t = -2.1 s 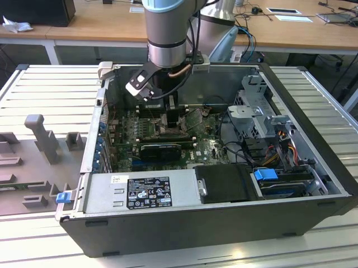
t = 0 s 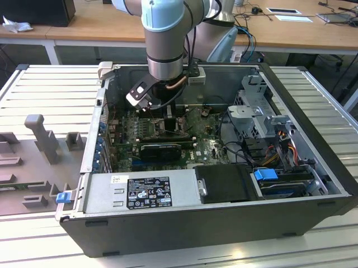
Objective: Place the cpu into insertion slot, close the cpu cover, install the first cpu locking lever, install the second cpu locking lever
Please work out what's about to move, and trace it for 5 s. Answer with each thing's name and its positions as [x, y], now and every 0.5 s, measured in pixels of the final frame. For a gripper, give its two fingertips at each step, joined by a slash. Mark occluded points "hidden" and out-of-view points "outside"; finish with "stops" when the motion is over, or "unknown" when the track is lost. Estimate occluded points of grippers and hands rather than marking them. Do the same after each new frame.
gripper: [170, 134]/[169, 123] [170, 135]/[169, 121] [170, 130]/[169, 121] [169, 126]/[169, 124] [169, 124]/[169, 124] [170, 124]/[169, 123] [172, 122]/[172, 122] [173, 119]/[173, 119] stops

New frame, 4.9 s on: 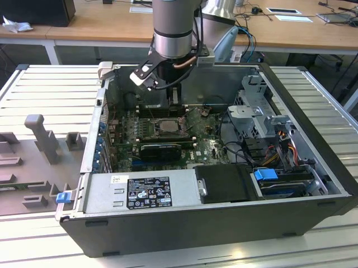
gripper: [174, 116]/[173, 116] [174, 116]/[174, 116] [174, 115]/[174, 114] [174, 112]/[174, 112] [177, 112]/[177, 112] [183, 112]/[183, 112] [187, 112]/[187, 111] [193, 112]/[193, 111] [194, 110]/[194, 110] [198, 110]/[198, 110] [203, 110]/[203, 110]

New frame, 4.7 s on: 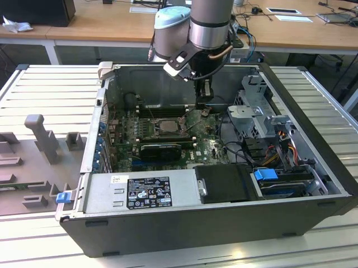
metal CPU socket cover: [192, 119] [192, 119] [192, 119] [192, 119] [192, 119] [191, 119] [190, 118] [188, 118] [187, 117] stops
gripper: [200, 110]/[200, 110] [205, 110]/[205, 110] [207, 110]/[207, 110] [210, 111]/[210, 110] [210, 114]/[210, 114] [206, 115]/[206, 115] [204, 115]/[204, 115] [200, 115]/[200, 115] [199, 115]/[199, 115] [198, 115]/[198, 115] [196, 115]/[196, 115]

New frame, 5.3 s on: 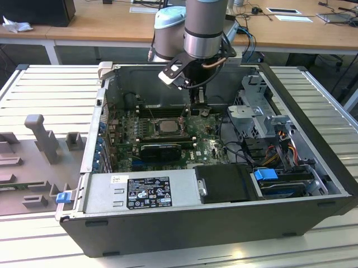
metal CPU socket cover: [184, 117] [182, 117] [177, 120] [169, 126] stops
gripper: [194, 115]/[194, 115] [191, 115]/[191, 115] [187, 115]/[187, 115] [183, 115]/[183, 115] [181, 116]/[181, 116] [176, 117]/[176, 117] [174, 117]/[174, 117] [172, 117]/[172, 117] stops

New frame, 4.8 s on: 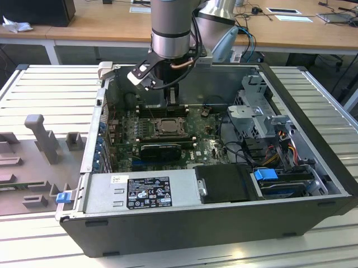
gripper: [171, 116]/[171, 116] [171, 116]/[171, 115] [171, 115]/[171, 115] [171, 113]/[171, 113] [171, 110]/[171, 110] [171, 107]/[171, 107] stops

